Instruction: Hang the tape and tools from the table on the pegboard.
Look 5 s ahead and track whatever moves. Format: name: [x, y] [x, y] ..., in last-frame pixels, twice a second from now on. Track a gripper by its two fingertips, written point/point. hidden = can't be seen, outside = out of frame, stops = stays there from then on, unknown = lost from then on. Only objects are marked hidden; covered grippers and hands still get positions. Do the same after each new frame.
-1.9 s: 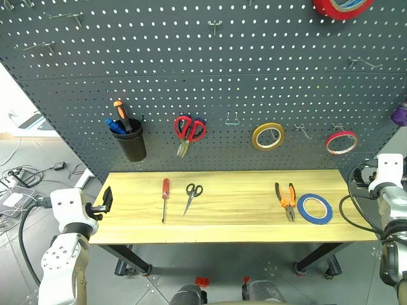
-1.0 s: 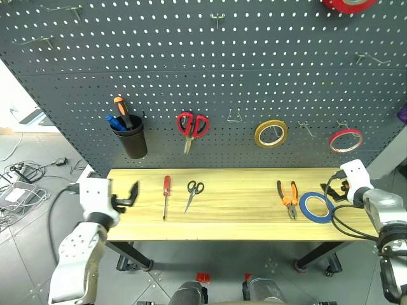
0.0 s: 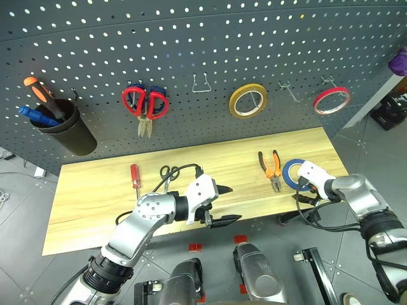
blue tape roll: [299, 175] [295, 173] [305, 150] [298, 114] [286, 98] [273, 96] [262, 96] [258, 96] [263, 94] [286, 99] [292, 99]
orange and black pliers: [272, 170] [268, 168] [269, 168] [269, 168] [266, 166] [260, 164] [255, 163] [251, 162] [247, 161] [212, 109] [193, 41]
small black-handled scissors: [167, 180] [165, 180] [166, 180] [166, 180] [163, 180] [158, 182] [152, 185] [149, 187] [151, 186] [166, 179] [169, 176]
red-handled screwdriver: [137, 185] [133, 186] [134, 185] [133, 185] [131, 186] [126, 190] [119, 195] [116, 198] [118, 196] [134, 184] [137, 181]
left gripper: [233, 190]/[242, 216] [235, 185]/[244, 212] [228, 159]/[243, 183] [219, 140]/[237, 161] [193, 150]/[210, 169] [186, 162]/[199, 182] [192, 164]/[203, 186] [191, 169]/[203, 190] [170, 165]/[187, 181] [146, 151]/[171, 162] [156, 129]/[182, 142]
right gripper: [293, 196]/[306, 182] [289, 185]/[296, 178] [294, 165]/[299, 160] [285, 135]/[290, 130] [262, 150]/[277, 142] [251, 169]/[268, 162] [251, 169]/[261, 166] [249, 167]/[255, 165] [245, 167]/[252, 165] [206, 123]/[218, 119] [183, 54]/[200, 48]

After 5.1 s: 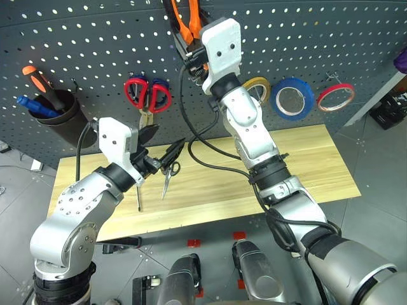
blue tape roll: [292, 99] [301, 96] [304, 97] [303, 95] [303, 95] [302, 97] [305, 97] [301, 95] stops
orange and black pliers: [190, 27] [200, 44] [215, 53] [214, 57] [216, 56] [216, 58] [217, 59] [212, 57] stops
small black-handled scissors: [169, 176] [172, 172] [175, 170] [172, 170] [173, 170] [173, 170] [172, 169] [155, 173] [138, 116] [146, 104] [151, 96]
red-handled screwdriver: [137, 180] [140, 177] [143, 174] [140, 173] [140, 173] [141, 173] [143, 174] [139, 174] stops
left gripper: [159, 125]/[185, 138] [170, 117]/[196, 129] [161, 136]/[187, 144] [155, 156]/[180, 161] [156, 170]/[178, 176] [163, 175]/[172, 177] [168, 173]/[170, 174] [150, 184]/[153, 185] [130, 131]/[134, 132] [136, 119]/[141, 120] [141, 111]/[146, 112]
right gripper: [180, 39]/[197, 34] [197, 57]/[214, 41] [209, 70]/[228, 55] [216, 112]/[245, 104] [188, 170]/[206, 148] [188, 172]/[205, 150] [191, 169]/[210, 149] [190, 164]/[207, 131] [189, 149]/[209, 115] [189, 140]/[210, 107] [189, 137]/[210, 104]

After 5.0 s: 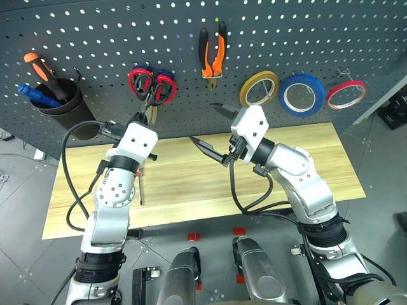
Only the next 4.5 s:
blue tape roll: [301, 95] [299, 94] [302, 95] [303, 95] [302, 94] [300, 93] [296, 92] [294, 92] [288, 99] [296, 122]
orange and black pliers: [212, 57] [209, 56] [214, 55] [214, 54] [212, 54] [210, 53] [205, 53] [204, 54] [203, 64] [223, 90]
small black-handled scissors: [151, 96] [146, 99] [151, 98] [153, 95] [148, 97] [144, 97] [140, 96] [139, 96] [141, 104] [169, 118]
red-handled screwdriver: [139, 174] [137, 175] [139, 173] [138, 172] [110, 138] [66, 81] [24, 43] [56, 89] [60, 94] [105, 106]
left gripper: [141, 111]/[146, 112] [120, 146]/[145, 145] [114, 163]/[138, 162] [127, 166]/[139, 165] [103, 127]/[113, 125] [55, 59]/[72, 57] [10, 15]/[32, 11] [31, 52]/[41, 45] [38, 95]/[88, 92] [78, 164]/[117, 159]
right gripper: [189, 137]/[210, 104] [193, 149]/[215, 118] [183, 174]/[199, 144] [182, 178]/[195, 147] [179, 166]/[192, 134] [173, 150]/[187, 115] [165, 135]/[179, 99] [163, 134]/[178, 97] [191, 142]/[214, 114] [248, 159]/[272, 148]

